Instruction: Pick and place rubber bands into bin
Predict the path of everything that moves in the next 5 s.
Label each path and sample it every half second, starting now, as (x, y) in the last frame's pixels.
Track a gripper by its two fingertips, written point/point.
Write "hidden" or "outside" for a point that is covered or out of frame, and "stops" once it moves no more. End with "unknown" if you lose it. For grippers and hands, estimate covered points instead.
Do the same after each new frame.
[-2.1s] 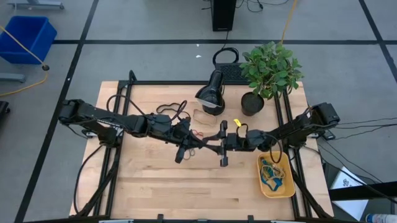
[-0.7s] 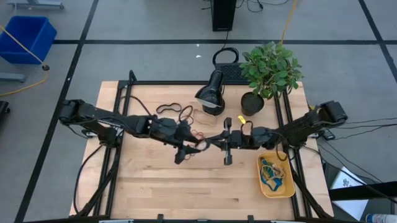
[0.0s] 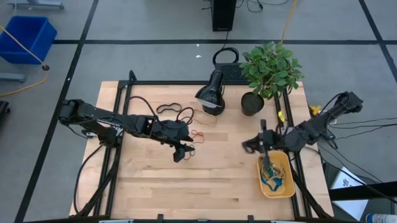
black rubber band: (248, 148) (261, 155) (266, 167) stops
robot's left gripper: (193, 141)/(195, 149) (194, 138)/(196, 146) (194, 134)/(196, 142) (194, 134)/(196, 142) (194, 134)/(196, 142) (194, 135)/(196, 143) (191, 134)/(193, 140) (189, 143)/(191, 148) (188, 145)/(190, 151) stops
robot's right gripper: (241, 144)/(241, 144) (265, 156)/(265, 156) (277, 166)/(277, 166) (277, 164)/(277, 163) (277, 165)/(278, 162) (274, 162)/(277, 154) (261, 159)/(261, 151) (258, 154)/(259, 146) stops

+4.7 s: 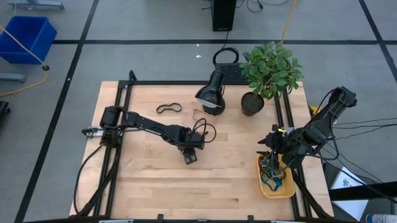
thin gray rubber band: hidden hidden hidden (194, 154) (207, 155) (218, 155) (219, 153) (219, 151) (219, 151) (227, 148) (244, 155)
robot's left gripper: (188, 146)/(190, 151) (189, 149)/(190, 151) (190, 151)/(190, 151) (191, 152)/(191, 152) (209, 152)/(209, 152) (219, 149)/(219, 149) (220, 146)/(220, 146) (221, 146)/(221, 146) (221, 145)/(221, 147) (215, 143)/(217, 153) (207, 145)/(210, 155)
robot's right gripper: (257, 152)/(258, 143) (257, 152)/(258, 143) (257, 152)/(258, 143) (256, 153)/(257, 144) (242, 155)/(242, 146) (231, 153)/(230, 144) (222, 153)/(222, 145) (220, 153)/(220, 149) (221, 150)/(221, 150) (226, 145)/(226, 145) (241, 152)/(241, 152)

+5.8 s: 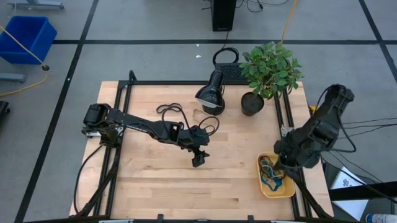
robot's left gripper: (207, 145)/(210, 155) (207, 143)/(210, 153) (208, 142)/(210, 153) (207, 142)/(210, 153) (208, 141)/(210, 151) (207, 137)/(210, 147) (198, 127)/(202, 137) (197, 127)/(200, 137) (196, 128)/(199, 137) (199, 134)/(199, 136) (200, 139)/(200, 139)
robot's right gripper: (273, 169)/(273, 169) (276, 173)/(276, 172) (274, 167)/(274, 166) (275, 169)/(276, 164) (269, 164)/(270, 158) (256, 156)/(256, 149) (252, 151)/(251, 144) stops

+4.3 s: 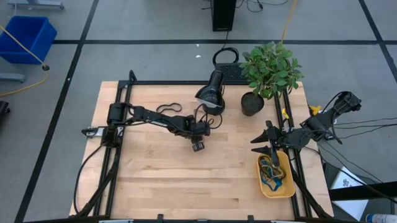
thin red rubber band: (197, 136) (198, 137) (209, 141) (217, 143) (220, 144) (223, 145) (222, 144) (222, 144) (231, 145) (240, 146) (267, 160)
robot's left gripper: (197, 132)/(199, 136) (199, 136)/(199, 136) (203, 141)/(203, 141) (218, 142)/(218, 142) (223, 145)/(223, 145) (223, 144)/(223, 144) (223, 144)/(223, 144) (223, 144)/(223, 144) (217, 143)/(218, 152) (198, 145)/(200, 154) (198, 141)/(200, 150)
robot's right gripper: (251, 150)/(251, 143) (251, 150)/(251, 143) (251, 150)/(251, 143) (249, 151)/(248, 143) (234, 154)/(233, 146) (223, 157)/(222, 149) (222, 152)/(222, 151) (222, 152)/(222, 152) (224, 150)/(224, 150) (240, 146)/(240, 146) (268, 161)/(268, 161)

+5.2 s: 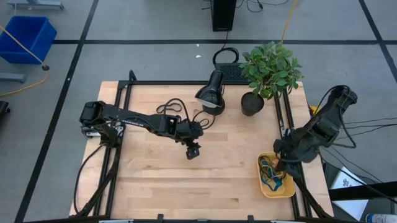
thin red rubber band: (277, 165) (278, 174) (274, 170) stops
robot's left gripper: (198, 138)/(201, 147) (198, 137)/(201, 145) (200, 136)/(203, 145) (200, 136)/(203, 145) (201, 136)/(204, 145) (201, 136)/(204, 145) (180, 123)/(184, 130) (163, 109)/(169, 116) (165, 97)/(170, 104) (165, 102)/(169, 109) (161, 105)/(164, 111)
robot's right gripper: (275, 170)/(275, 170) (281, 183)/(281, 183) (274, 167)/(274, 167) (275, 167)/(275, 166) (274, 170)/(276, 164) (266, 163)/(267, 157) (260, 151)/(260, 143) (258, 144)/(258, 137) (255, 139)/(257, 132) (253, 131)/(256, 124) (253, 126)/(255, 120)

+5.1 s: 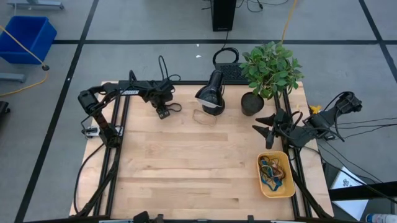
black rubber band: (169, 108) (169, 108) (172, 117) (174, 129) (205, 151) (213, 148) (213, 146) (213, 146) (212, 147) stops
robot's left gripper: (161, 105)/(164, 112) (163, 110)/(163, 110) (159, 110)/(159, 110) (166, 131)/(166, 131) (194, 157)/(194, 158) (210, 157)/(210, 157) (212, 152)/(212, 152) stops
robot's right gripper: (253, 126)/(255, 120) (253, 125)/(255, 119) (252, 129)/(254, 123) (252, 132)/(254, 125) (249, 139)/(250, 132) (239, 151)/(238, 143) (234, 153)/(233, 146) (226, 150)/(225, 143) (217, 152)/(215, 145) (215, 149)/(214, 145) (215, 147)/(215, 147)

